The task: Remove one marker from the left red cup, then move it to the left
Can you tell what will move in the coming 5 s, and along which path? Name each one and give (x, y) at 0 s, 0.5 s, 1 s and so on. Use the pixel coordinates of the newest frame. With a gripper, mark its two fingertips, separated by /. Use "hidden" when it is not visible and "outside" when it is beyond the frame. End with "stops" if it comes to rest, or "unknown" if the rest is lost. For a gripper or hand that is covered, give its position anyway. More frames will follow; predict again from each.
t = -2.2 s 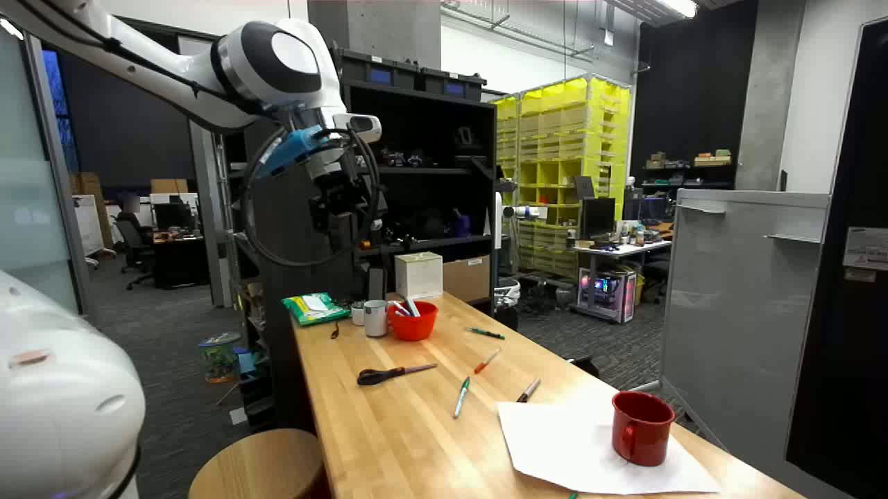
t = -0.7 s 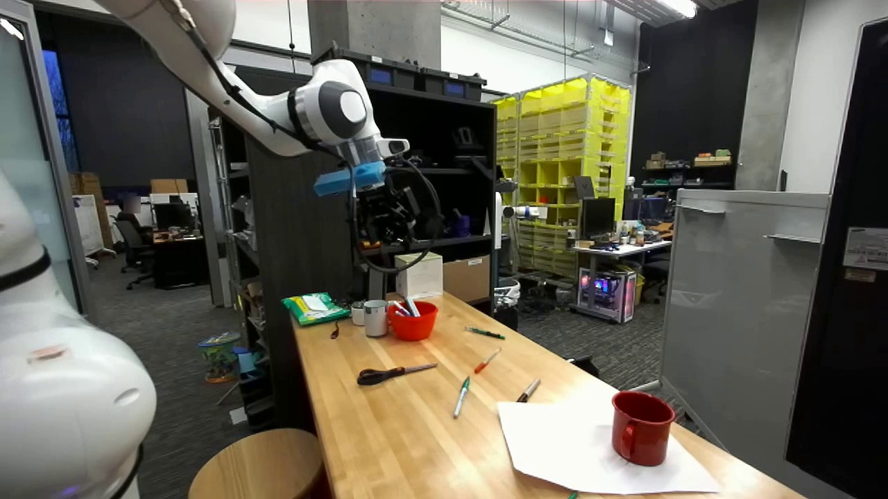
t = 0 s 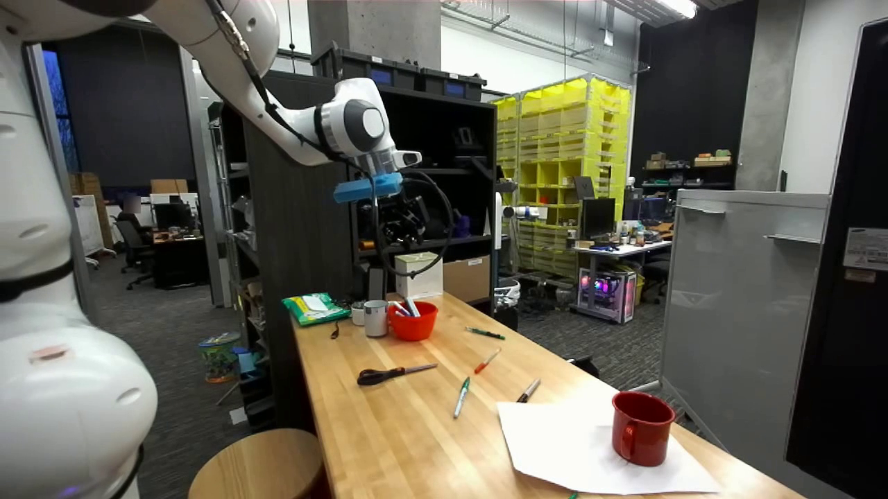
gripper: (421, 246)/(387, 249) (437, 262)/(403, 267) (438, 269)/(405, 273) (438, 279)/(407, 281) (434, 282)/(404, 283) (435, 285)/(406, 285) (430, 296)/(401, 296) (426, 301)/(398, 301) (426, 304)/(398, 304) stops

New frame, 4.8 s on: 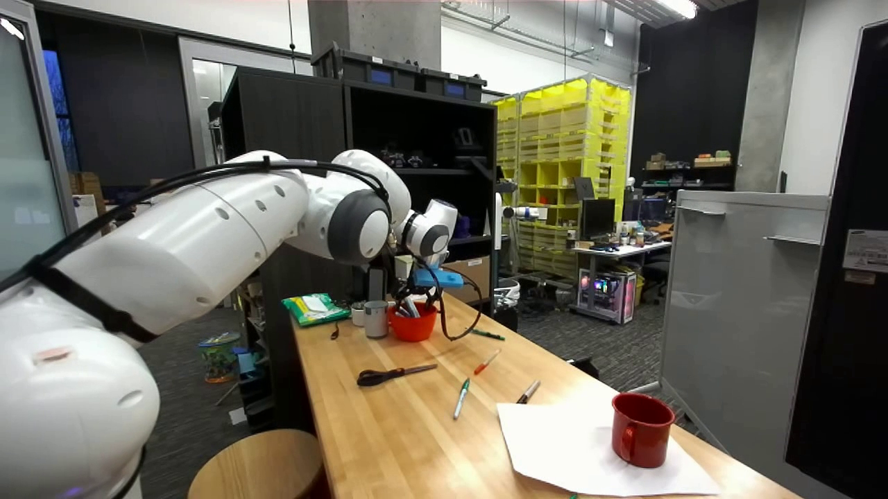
purple-capped marker: (413, 310) (413, 312) (412, 313) (411, 313) (409, 313) (408, 311) (409, 305) (409, 299) (409, 294) (408, 292) (409, 304)
gripper: (425, 310)/(398, 309) (423, 313)/(398, 312) (417, 313)/(401, 312) (410, 312)/(406, 312) (409, 310)/(406, 310) (407, 302)/(404, 302) (407, 291)/(403, 291) (409, 282)/(406, 282) (410, 276)/(406, 277) (406, 272)/(402, 272) (398, 269)/(394, 269)

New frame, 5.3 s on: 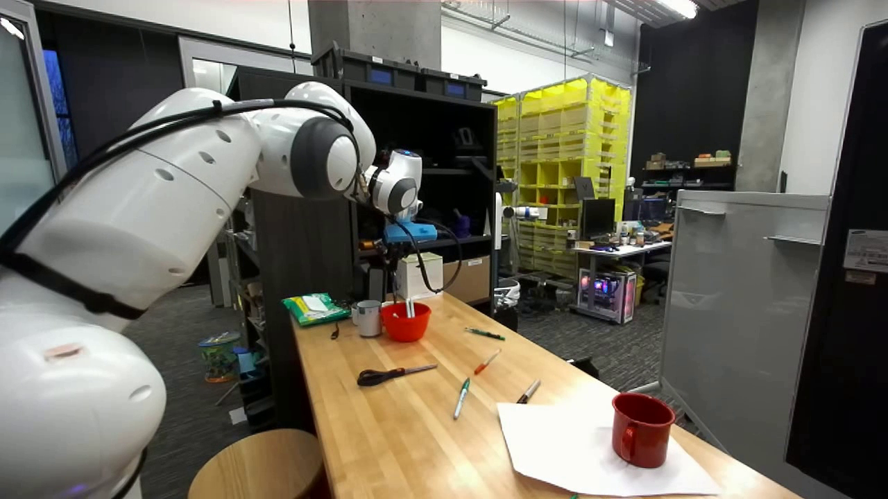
purple-capped marker: (409, 312) (409, 312) (408, 312) (408, 312) (408, 312) (407, 305) (408, 293) (406, 273) (406, 270) (399, 285) (390, 314)
gripper: (394, 268)/(391, 268) (392, 270)/(389, 270) (397, 277)/(393, 277) (405, 290)/(401, 291) (394, 292)/(390, 292) (400, 282)/(396, 282) (405, 266)/(402, 267) (406, 257)/(402, 257) (410, 265)/(406, 265) (403, 288)/(398, 288) (397, 307)/(392, 307)

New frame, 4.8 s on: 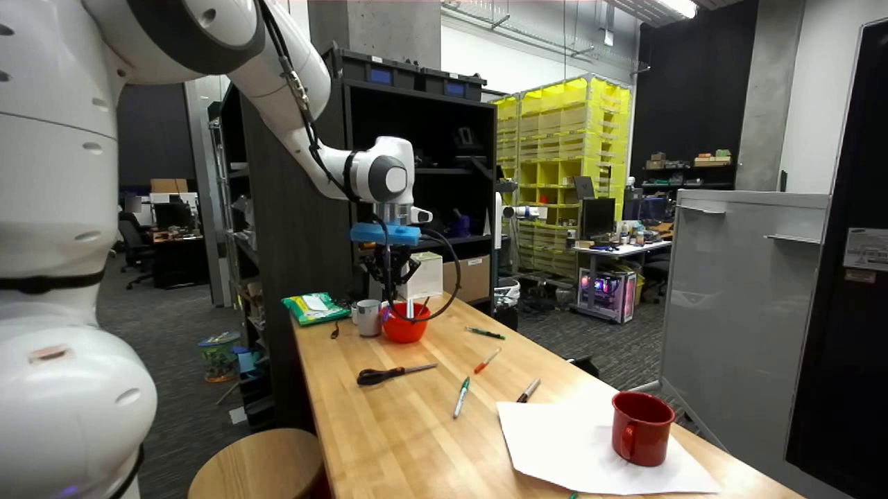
purple-capped marker: (390, 305) (391, 328) (392, 350) (392, 373) (390, 398) (392, 406) (398, 410) (410, 415) (425, 420) (442, 425) (450, 427)
gripper: (395, 299)/(390, 299) (405, 322)/(401, 321) (406, 343)/(402, 342) (400, 369)/(395, 368) (397, 394)/(392, 392) (400, 403)/(389, 398) (407, 389)/(378, 378) (376, 371)/(354, 359) (359, 382)/(354, 378) (370, 365)/(362, 361) (415, 345)/(388, 338)

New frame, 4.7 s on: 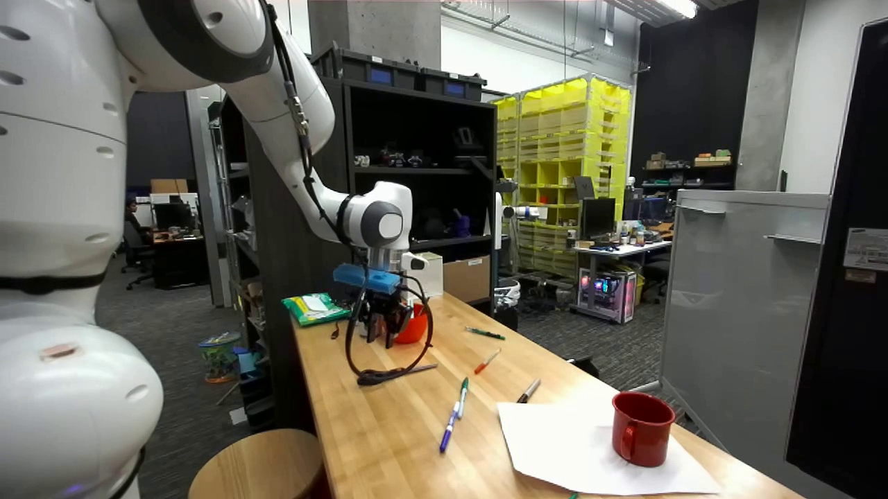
purple-capped marker: (450, 427) (450, 427) (450, 427) (450, 427) (450, 427) (449, 429) (448, 432) (448, 432) (447, 435) (443, 433) (427, 420)
gripper: (389, 348)/(372, 342) (436, 350)/(402, 341) (459, 364)/(423, 354) (467, 382)/(443, 374) (460, 402)/(440, 394) (451, 413)/(435, 406) (451, 417)/(433, 410) (451, 419)/(431, 411) (453, 425)/(432, 416) (452, 429)/(435, 422) (438, 417)/(433, 415)

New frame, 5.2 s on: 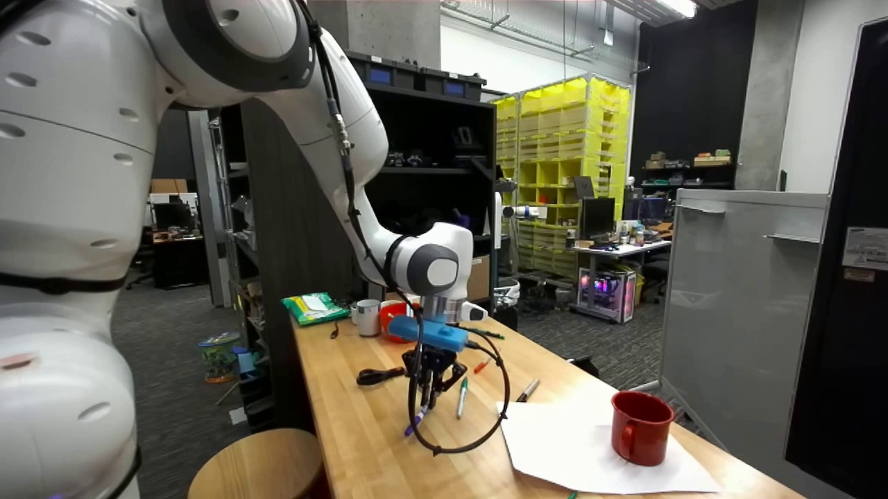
purple-capped marker: (420, 414) (411, 409) (403, 404) (396, 399) stops
gripper: (432, 409)/(427, 407) (417, 388)/(413, 387) (408, 391)/(403, 390) (408, 389)/(397, 385) (412, 376)/(383, 368) (388, 370)/(372, 365) (364, 378)/(364, 378) (363, 392)/(362, 392) (369, 397)/(368, 397) (375, 402)/(375, 401) (378, 408)/(378, 408)

